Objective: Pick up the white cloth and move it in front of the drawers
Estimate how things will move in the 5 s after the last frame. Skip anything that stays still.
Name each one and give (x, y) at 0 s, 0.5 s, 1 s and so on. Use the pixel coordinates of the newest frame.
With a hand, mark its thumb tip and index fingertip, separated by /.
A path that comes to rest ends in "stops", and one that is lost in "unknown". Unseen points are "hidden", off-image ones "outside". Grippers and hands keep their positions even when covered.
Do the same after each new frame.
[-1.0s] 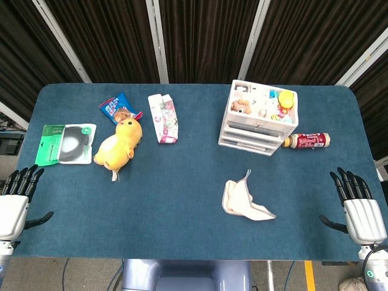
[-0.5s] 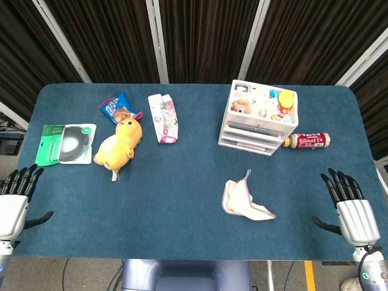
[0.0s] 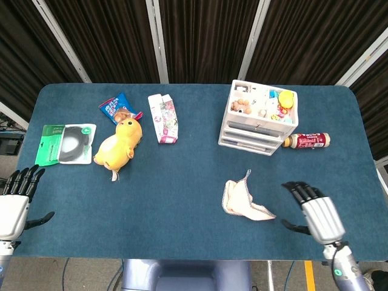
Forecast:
white cloth: (243, 201) (243, 201) (243, 201) (242, 201) (240, 198) (244, 187) (249, 173) (241, 162) (240, 152) (244, 152) (246, 152)
right robot hand: (282, 221)/(282, 184) (250, 225)/(246, 194) (241, 220)/(239, 194) (237, 216)/(235, 194) (241, 209)/(237, 192) (248, 200)/(245, 184) (255, 189)/(253, 172) (247, 178)/(244, 161) (245, 167)/(241, 150) (249, 165)/(246, 149) (250, 166)/(247, 149)

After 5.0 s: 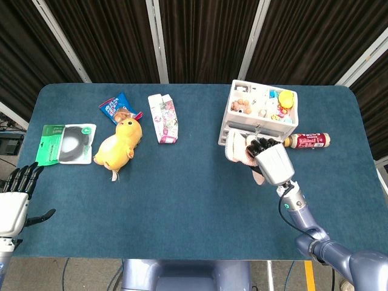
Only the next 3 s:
white cloth: (246, 152) (243, 155) (244, 152) (244, 151) (243, 151) (241, 154) (238, 160)
right robot hand: (250, 166)/(247, 149) (248, 169)/(245, 152) (249, 165)/(247, 148) (250, 165)/(247, 147) (248, 165)/(246, 147) (244, 167)/(243, 150) (244, 171)/(241, 145)

